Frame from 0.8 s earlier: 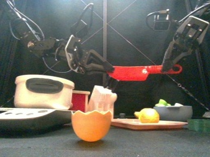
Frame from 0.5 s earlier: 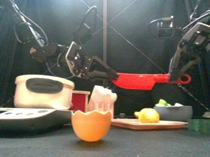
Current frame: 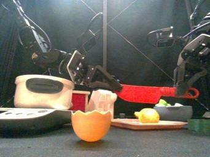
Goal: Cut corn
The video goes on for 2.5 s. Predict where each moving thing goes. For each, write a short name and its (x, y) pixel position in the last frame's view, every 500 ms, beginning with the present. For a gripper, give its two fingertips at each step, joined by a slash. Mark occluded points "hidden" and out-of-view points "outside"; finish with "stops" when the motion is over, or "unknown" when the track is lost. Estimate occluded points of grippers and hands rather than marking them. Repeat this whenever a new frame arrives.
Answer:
red toy knife: (154, 93) (155, 99) (155, 104) (156, 108) (157, 111) (157, 113)
left gripper: (121, 90)/(122, 87) (123, 97)/(124, 95) (123, 102)/(124, 100) (122, 106)/(123, 104) (123, 108)/(124, 106) (122, 112)/(123, 109)
right gripper: (178, 96)/(176, 92) (180, 101)/(178, 97) (181, 105)/(178, 101) (181, 110)/(178, 106) (182, 113)/(179, 109) (183, 115)/(179, 111)

